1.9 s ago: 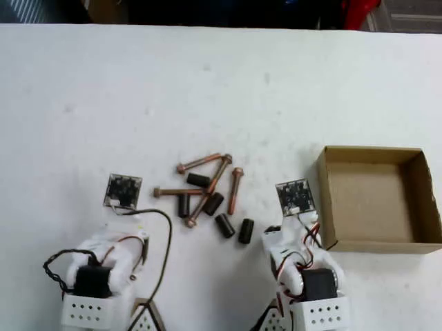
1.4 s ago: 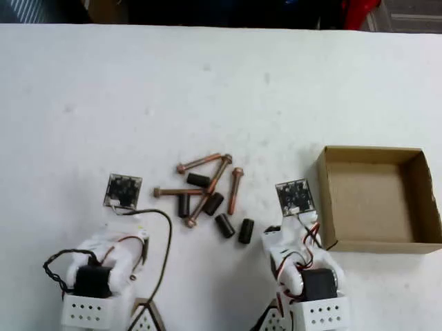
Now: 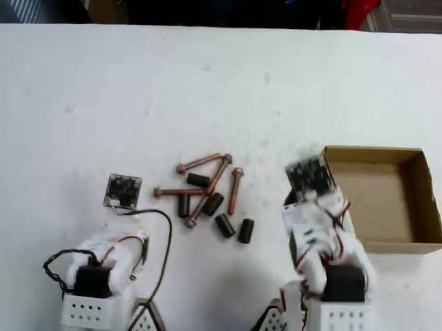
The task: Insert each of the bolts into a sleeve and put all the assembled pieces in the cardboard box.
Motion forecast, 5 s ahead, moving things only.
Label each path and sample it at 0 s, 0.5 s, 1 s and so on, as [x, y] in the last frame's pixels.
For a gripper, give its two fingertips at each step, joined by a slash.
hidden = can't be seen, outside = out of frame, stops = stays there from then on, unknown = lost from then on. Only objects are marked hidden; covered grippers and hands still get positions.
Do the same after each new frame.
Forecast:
black sleeve: [246, 231] [246, 231] [246, 231] [246, 231] [246, 231] [246, 231] [250, 225] [257, 215] hidden hidden hidden
right gripper: [293, 191]/[299, 190] [282, 192]/[290, 189] [254, 208]/[265, 202] [241, 221]/[259, 216] [238, 229]/[260, 228] [239, 233]/[256, 233] [243, 228]/[257, 230] [249, 219]/[263, 220] [253, 217]/[265, 215] [256, 218]/[267, 210] [259, 218]/[268, 207]

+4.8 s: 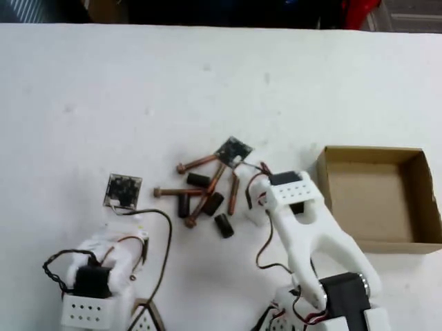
black sleeve: hidden hidden hidden hidden [264, 196] [271, 194] [278, 191] [281, 186] [281, 182] [286, 180] [292, 179]
left gripper: [126, 223]/[131, 224] [126, 223]/[131, 224] [126, 223]/[131, 224] [121, 222]/[126, 222] [111, 211]/[116, 214] [115, 199]/[120, 202] [123, 186]/[128, 190] [154, 169]/[159, 172] [191, 152]/[201, 158] [203, 151]/[219, 162] [208, 159]/[223, 170]
right gripper: [258, 218]/[267, 208] [261, 219]/[269, 207] [261, 224]/[268, 212] [261, 214]/[269, 203] [259, 203]/[270, 194] [264, 199]/[277, 190] [270, 195]/[284, 189] [272, 189]/[287, 184] [271, 183]/[288, 180] [277, 181]/[293, 180] [282, 179]/[299, 179]

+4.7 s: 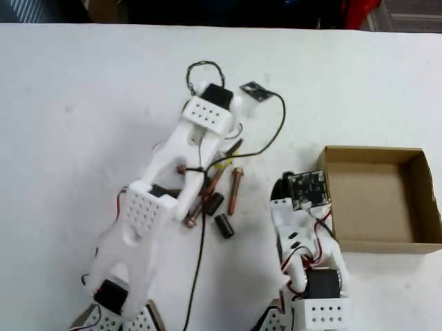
black sleeve: [289, 179] [294, 179] [294, 179] [294, 179] [292, 179] [286, 178] [279, 176] [273, 174] [270, 173] stops
copper bolt: [219, 174] [219, 174] [220, 174] [220, 173] hidden hidden hidden hidden [188, 95] hidden [153, 15]
left gripper: [205, 153]/[221, 166] [210, 163]/[225, 172] [214, 163]/[228, 171] [219, 163]/[231, 170] [221, 160]/[230, 165] [221, 135]/[228, 139] [209, 112]/[217, 115] [195, 90]/[204, 94] [179, 69]/[189, 72] [162, 47]/[172, 50] [151, 22]/[165, 25]
right gripper: [280, 180]/[296, 179] [284, 179]/[300, 179] [284, 179]/[300, 179] [284, 179]/[300, 179] [283, 179]/[300, 179] [277, 178]/[293, 176] [270, 176]/[287, 174] [264, 174]/[281, 171] [260, 173]/[278, 169] stops

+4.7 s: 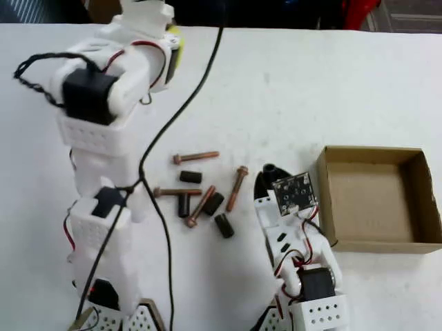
black sleeve: [270, 173] [270, 173] [270, 173] [266, 174] [257, 177] [245, 178] [224, 178] [213, 174] stops
copper bolt: hidden [153, 15] [142, 65] [133, 97] [129, 103] [129, 107] [146, 108] [172, 111] [197, 118] [209, 124] [212, 126]
left gripper: [156, 36]/[168, 39] [148, 12]/[162, 16] [137, 57]/[149, 59] [129, 88]/[140, 89] [123, 96]/[135, 98] [123, 104]/[135, 106] [142, 104]/[155, 108] [165, 109]/[182, 112] [189, 115]/[208, 120] [201, 120]/[220, 125] [204, 123]/[223, 128]
right gripper: [260, 173]/[278, 169] [260, 173]/[278, 169] [260, 173]/[278, 169] [257, 174]/[274, 170] [247, 177]/[264, 171] [235, 179]/[251, 172] [214, 179]/[229, 170] [203, 176]/[219, 167] stops

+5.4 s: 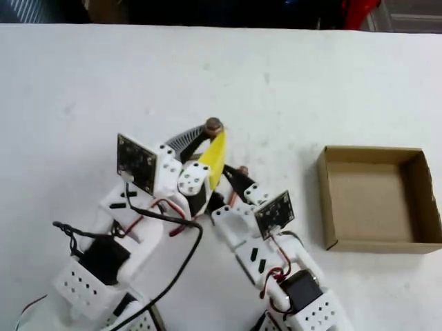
black sleeve: [213, 173] hidden hidden hidden [219, 172] [218, 172] [235, 172] [282, 170] [336, 159] hidden hidden
copper bolt: [213, 130] [217, 139] [217, 144] [218, 149] [217, 157] [217, 168] [235, 164] [282, 163] [338, 150] hidden hidden
left gripper: [206, 126]/[224, 132] [209, 134]/[226, 141] [209, 139]/[226, 146] [210, 144]/[228, 151] [206, 142]/[233, 154] [195, 133]/[240, 154] [167, 124]/[219, 144] [133, 148]/[137, 150] [135, 171]/[139, 172] [119, 178]/[123, 179] [120, 179]/[124, 180]
right gripper: [204, 174]/[220, 165] [207, 176]/[223, 166] [208, 175]/[224, 165] [210, 173]/[227, 164] [210, 173]/[228, 164] [210, 173]/[227, 164] [226, 165]/[243, 160] [272, 164]/[291, 163] [327, 149]/[345, 152] [368, 160]/[384, 163] [344, 184]/[362, 184]

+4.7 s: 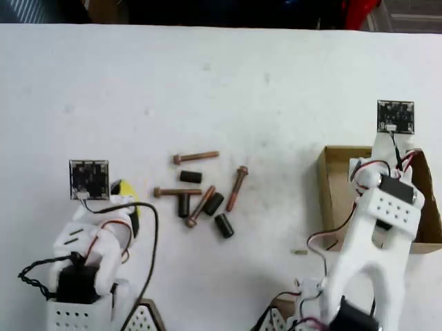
black sleeve: [224, 226] [224, 226] [224, 226] [224, 226] [224, 226] hidden hidden hidden hidden hidden [267, 193]
left gripper: [120, 179]/[124, 180] [120, 179]/[124, 180] [122, 182]/[126, 182] [114, 181]/[118, 182] [99, 182]/[103, 182] [90, 183]/[94, 183] [89, 183]/[93, 183] [90, 184]/[94, 184] [90, 185]/[94, 185] [90, 185]/[95, 185] [106, 188]/[110, 188]
right gripper: [360, 174]/[376, 176] [334, 190]/[353, 189] [331, 177]/[352, 175] [292, 185]/[312, 177] [244, 203]/[262, 191] [222, 219]/[239, 205] [217, 229]/[234, 216] [220, 225]/[236, 214] [225, 218]/[239, 208] [233, 207]/[247, 199] [258, 195]/[274, 190]

